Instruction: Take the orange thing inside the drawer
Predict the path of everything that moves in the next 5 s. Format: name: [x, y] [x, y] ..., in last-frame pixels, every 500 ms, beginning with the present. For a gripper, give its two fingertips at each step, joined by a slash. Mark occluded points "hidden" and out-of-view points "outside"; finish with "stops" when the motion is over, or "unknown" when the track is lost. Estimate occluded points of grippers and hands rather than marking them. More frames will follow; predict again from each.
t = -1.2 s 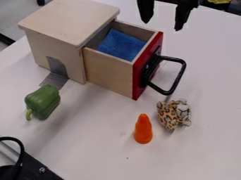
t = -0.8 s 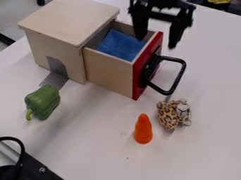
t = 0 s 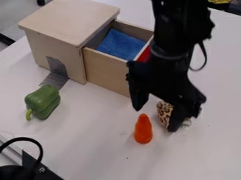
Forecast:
orange toy carrot: [143, 130] [143, 130] [143, 130] [143, 130] [144, 132] [142, 126] [132, 90] [122, 54] [114, 34] [110, 38] [107, 40]
black robot gripper: [137, 110]/[171, 131] [118, 122]/[150, 145] [112, 127]/[143, 147] [126, 127]/[155, 144] [133, 126]/[156, 139] [134, 118]/[151, 128] [123, 83]/[141, 91] [112, 48]/[131, 54] [105, 29]/[124, 34] [102, 33]/[120, 38] [101, 36]/[117, 40]

